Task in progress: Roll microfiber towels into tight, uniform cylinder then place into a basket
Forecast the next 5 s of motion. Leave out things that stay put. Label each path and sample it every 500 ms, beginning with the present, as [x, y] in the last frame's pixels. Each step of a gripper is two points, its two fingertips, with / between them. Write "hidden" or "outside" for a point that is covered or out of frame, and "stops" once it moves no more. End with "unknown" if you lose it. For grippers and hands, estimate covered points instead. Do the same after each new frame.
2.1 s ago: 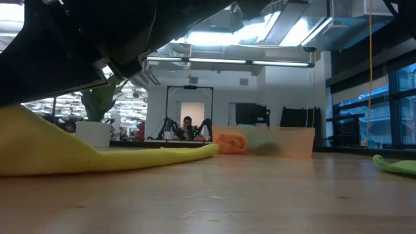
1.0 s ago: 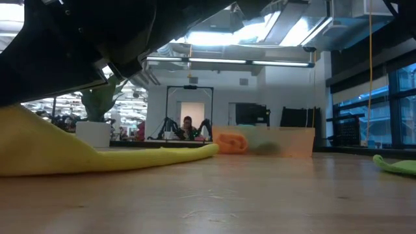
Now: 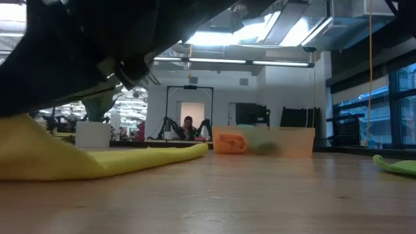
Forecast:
yellow microfiber towel: [75, 156] [79, 152] [84, 149] [90, 147] [100, 153] [104, 156] stops
robot's left gripper: outside outside outside [10, 124]/[10, 124] [56, 153]/[56, 153] [65, 154]/[65, 154] [78, 150]/[69, 156] [67, 116]/[56, 119] [15, 58]/outside outside [1, 57]/outside
robot's right gripper: outside outside [62, 98]/[64, 99] [132, 122]/[133, 121] [160, 129]/[161, 129] [165, 142]/[169, 140] [167, 147]/[181, 141] [176, 130]/[187, 124] [185, 116]/[189, 106] [140, 132]/[147, 122] [142, 156]/[149, 136]

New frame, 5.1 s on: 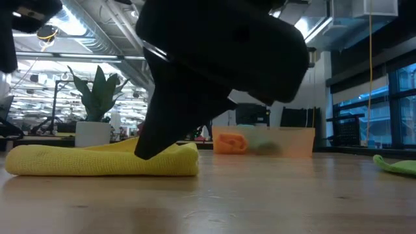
yellow microfiber towel: [104, 158] [102, 159] [101, 160] [99, 161] [98, 161] [101, 161] [92, 141] [92, 138] [95, 140] [97, 141] [100, 142]
robot's left gripper: [6, 70]/outside [55, 148]/[37, 156] [49, 163]/[31, 171] [49, 163]/[31, 171] [45, 164]/[26, 172] [37, 111]/[17, 114] outside outside outside outside [1, 145]/outside
robot's right gripper: [142, 156]/[149, 136] [155, 161]/[159, 140] [167, 165]/[168, 143] [166, 181]/[169, 156] [170, 177]/[170, 175] [157, 169]/[157, 168] [132, 129]/[132, 129] [131, 120]/[131, 120] [143, 127]/[143, 127] [142, 126]/[143, 126] [139, 125]/[140, 125]

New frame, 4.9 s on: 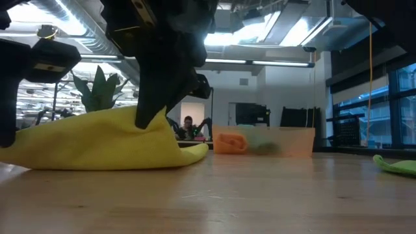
yellow microfiber towel: [99, 142] [106, 141] [114, 140] [145, 141] [142, 144] [112, 136] [92, 136] [84, 134] stops
robot's left gripper: [2, 145]/outside [7, 172]/outside [44, 161]/[26, 169] [70, 150]/[58, 158] [77, 146]/[66, 154] [29, 109]/[16, 115] outside outside outside outside outside
robot's right gripper: [142, 126]/[142, 126] [138, 125]/[139, 125] [139, 125]/[139, 125] [149, 124]/[150, 124] [151, 126]/[151, 127] [132, 99]/[132, 101] [76, 79]/[77, 81] [78, 83]/[79, 85] [72, 80]/[74, 81] stops

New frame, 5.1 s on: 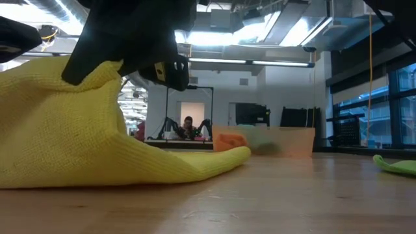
yellow microfiber towel: [83, 134] [84, 125] [89, 131] [106, 135] [140, 114] [163, 119] [154, 137] [153, 138] [160, 146] [168, 155] [166, 159]
robot's left gripper: outside outside outside outside [37, 77]/[37, 77] [69, 74]/[69, 74] [61, 44]/[61, 44] [21, 11]/[21, 11] outside outside outside
robot's right gripper: [72, 78]/[73, 80] [67, 54]/[69, 56] [89, 83]/[90, 84] [139, 95]/[140, 96] [214, 55]/[214, 56] [237, 72]/[237, 73] [237, 110]/[237, 111] [234, 108]/[233, 110] [263, 148]/[262, 150] [246, 152]/[245, 154] [240, 150]/[239, 153]

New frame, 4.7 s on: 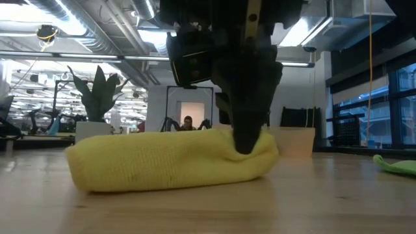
yellow microfiber towel: [171, 159] [160, 159] [144, 155] [134, 153] [131, 152] [129, 151] [129, 151] [129, 151] [125, 151] [122, 154] [122, 162]
robot's right gripper: [244, 151]/[243, 154] [235, 149]/[234, 151] [220, 144]/[220, 147] [210, 140]/[210, 143] [207, 139]/[207, 142] [206, 139]/[206, 142] [206, 139]/[206, 141] [206, 139]/[206, 142] [202, 143]/[202, 145] [196, 140]/[196, 146] [218, 126]/[214, 146]

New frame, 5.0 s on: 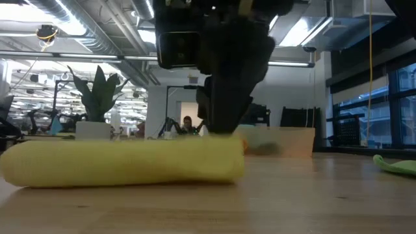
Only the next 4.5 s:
robot's left gripper: outside outside outside outside outside outside [23, 62]/outside [15, 103]/outside [8, 100]/outside [6, 98]/outside
robot's right gripper: [218, 126]/[214, 146] [214, 97]/[210, 108] [227, 61]/[214, 71] [233, 49]/[218, 58] [233, 43]/[217, 53] [241, 37]/[222, 49] [241, 38]/[221, 50] [219, 160]/[204, 142] [208, 181]/[196, 162] [204, 195]/[199, 176]

